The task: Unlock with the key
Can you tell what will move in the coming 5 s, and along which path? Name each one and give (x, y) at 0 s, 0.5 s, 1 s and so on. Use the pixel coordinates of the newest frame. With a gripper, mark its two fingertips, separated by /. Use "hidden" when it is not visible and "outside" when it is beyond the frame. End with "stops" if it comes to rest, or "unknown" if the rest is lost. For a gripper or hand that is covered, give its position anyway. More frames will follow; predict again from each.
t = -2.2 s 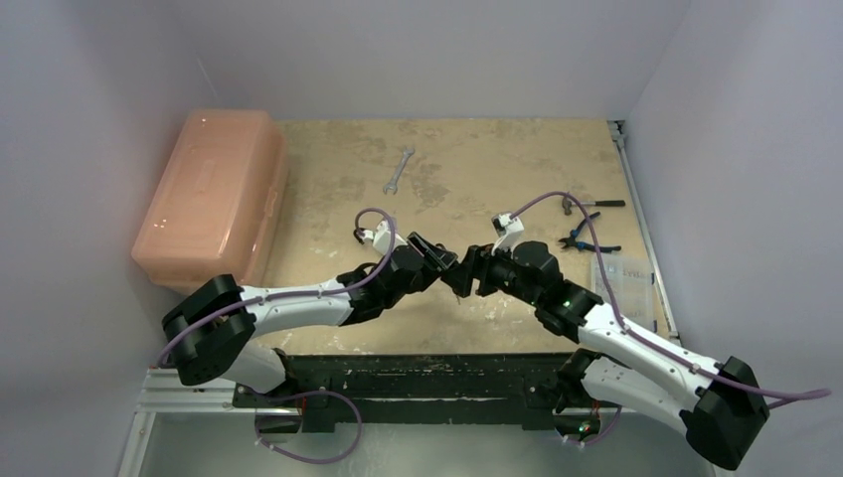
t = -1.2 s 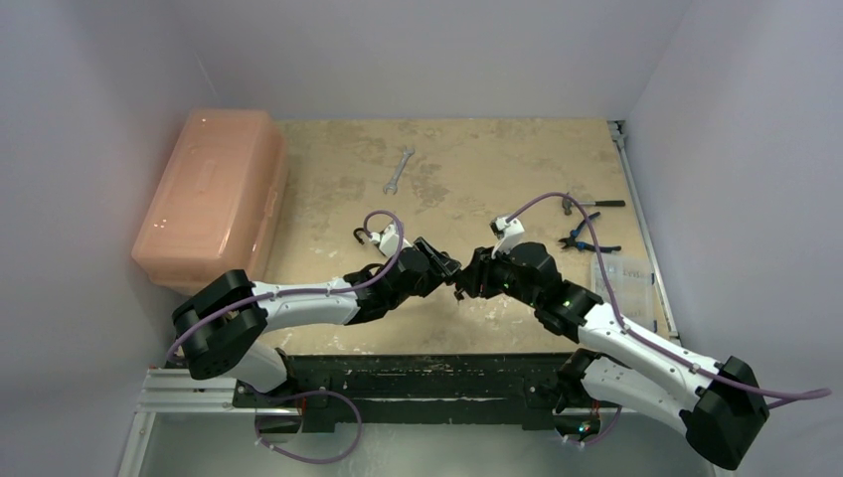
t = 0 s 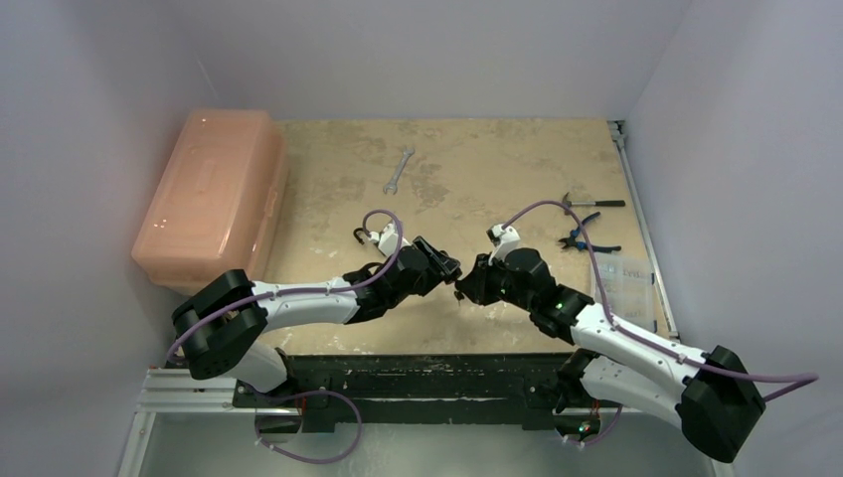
orange padlock: (449, 266) (448, 264) (445, 260) (442, 257) (440, 255) (435, 249) (432, 241) (435, 242) (448, 239) stops
bunch of keys: (460, 291) (456, 290) (453, 287) (451, 284) (449, 281) (445, 277) (443, 270) (447, 270) (462, 268) stops
robot's left gripper: (446, 272)/(456, 263) (444, 273)/(455, 263) (442, 267)/(452, 258) (441, 265)/(452, 255) (439, 263)/(448, 254) (436, 258)/(444, 249) (434, 249)/(441, 241) (437, 250)/(443, 242) (449, 247)/(456, 237) stops
robot's right gripper: (458, 284)/(460, 283) (457, 283)/(457, 283) (453, 276)/(453, 276) (453, 273)/(453, 273) (450, 271)/(450, 271) (446, 266)/(446, 266) (445, 257)/(445, 257) (443, 256)/(447, 256) (448, 248)/(463, 244) stops

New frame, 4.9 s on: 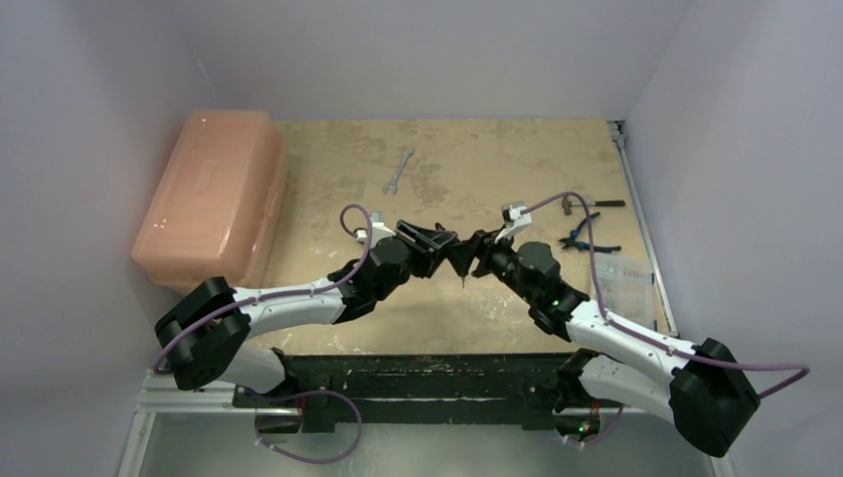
orange padlock: (448, 241) (450, 241) (460, 240) (465, 245) (461, 259) (460, 264) (457, 267) (453, 269) (449, 271) (445, 274) (450, 266)
bunch of keys: (464, 271) (466, 265) hidden hidden (474, 286) (473, 291) (472, 296) (467, 298) (458, 302) stops
robot's left gripper: (450, 249)/(455, 236) (452, 249)/(456, 237) (454, 256)/(465, 238) (444, 260)/(458, 241) (449, 258)/(457, 246) (453, 259)/(459, 250) (459, 252)/(462, 248) (459, 252)/(459, 251) (455, 247)/(456, 248) (461, 257)/(462, 260) (453, 250)/(456, 278)
robot's right gripper: (444, 246)/(462, 241) (448, 243)/(455, 241) (457, 245)/(465, 243) (463, 253)/(471, 250) (459, 268)/(466, 264) (456, 272)/(463, 268) (454, 277)/(460, 273) (450, 279)/(454, 276) (443, 277)/(444, 274) (440, 287)/(439, 282) (440, 285)/(440, 280)

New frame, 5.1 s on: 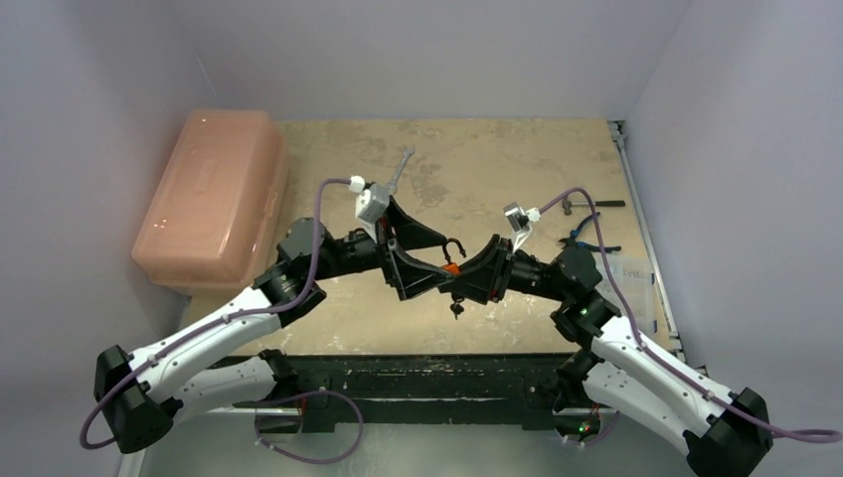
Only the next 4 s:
orange padlock: (452, 264) (448, 260) (440, 262) (428, 249) (422, 241) (429, 243) (439, 246) stops
bunch of keys: (457, 304) (453, 294) (444, 291) (432, 275) (421, 263) (435, 263) (454, 266) stops
robot's left gripper: (445, 239)/(453, 272) (343, 188)/(384, 205) (327, 218)/(370, 230) (334, 219)/(374, 232) (335, 219)/(373, 231) (335, 218)/(373, 231) (335, 219)/(373, 231) (334, 218)/(372, 230) (315, 213)/(355, 222)
robot's right gripper: (443, 282)/(443, 277) (442, 270)/(446, 270) (434, 272)/(439, 274) (420, 254)/(424, 258) (409, 234)/(417, 247) (418, 235)/(433, 251) (440, 231)/(470, 236) (472, 221)/(506, 220) (521, 230)/(552, 225)

